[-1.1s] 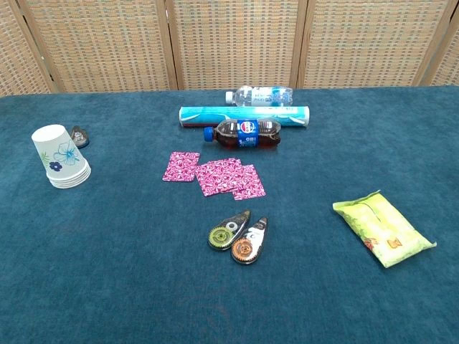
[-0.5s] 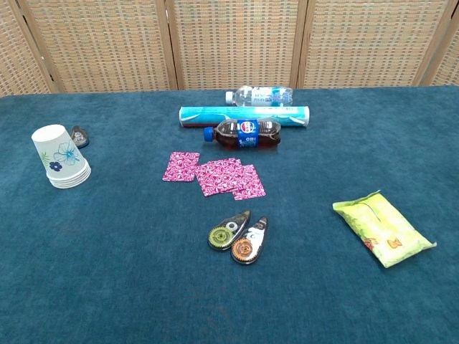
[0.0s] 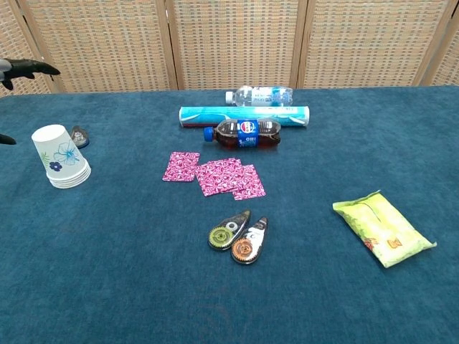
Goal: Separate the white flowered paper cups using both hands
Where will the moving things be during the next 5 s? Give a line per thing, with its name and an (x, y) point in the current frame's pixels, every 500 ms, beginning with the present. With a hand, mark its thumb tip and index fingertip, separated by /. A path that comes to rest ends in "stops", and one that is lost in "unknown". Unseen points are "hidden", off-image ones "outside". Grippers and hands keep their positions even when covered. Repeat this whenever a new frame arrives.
single white flowered paper cup: (60, 153) (60, 153) (58, 151) (62, 128) (106, 86) (192, 70) (262, 78) (294, 81) (302, 84) stops
stack of white flowered paper cups: (63, 158) (63, 158) (61, 156) (68, 134) (116, 90) (205, 71) (275, 78) (308, 82) (316, 83) stops
left robot hand: (15, 142)/(59, 72) (44, 158)/(77, 119) (45, 160)/(68, 130) (54, 139)/(68, 110) (98, 93)/(102, 66) (184, 71)/(177, 51) (255, 78)/(244, 62) (289, 81)/(277, 65) (299, 85)/(286, 69) stops
right robot hand: outside outside outside outside outside outside (382, 70)/(349, 23) (368, 74)/(341, 32) (351, 70)/(329, 40) (344, 66)/(325, 47) (341, 66)/(326, 56)

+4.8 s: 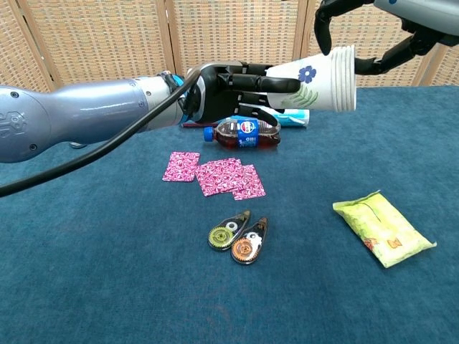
single white flowered paper cup: (302, 82) (301, 82) (303, 84) (304, 82) (303, 81) (269, 72) (196, 48) (120, 75) (72, 113) (72, 144) (84, 158)
stack of white flowered paper cups: (316, 81) (315, 81) (318, 82) (324, 76) (324, 75) (348, 71) (393, 89) (408, 128) (403, 153) (387, 159) (387, 159)
left robot hand: (300, 85)/(286, 70) (298, 88)/(285, 72) (301, 90)/(288, 74) (301, 90)/(289, 75) (299, 89)/(288, 75) (260, 79)/(251, 65) (184, 56)/(177, 35) (107, 81)/(113, 55) (59, 119)/(73, 93) (54, 142)/(71, 108) (48, 123)/(73, 58)
right robot hand: (342, 66)/(326, 54) (340, 66)/(325, 59) (342, 64)/(328, 59) (346, 59)/(329, 52) (347, 59)/(331, 52) (373, 55)/(358, 48) (415, 66)/(386, 63) (408, 109)/(389, 111) (401, 141)/(371, 145) (400, 141)/(327, 133) (403, 117)/(318, 80)

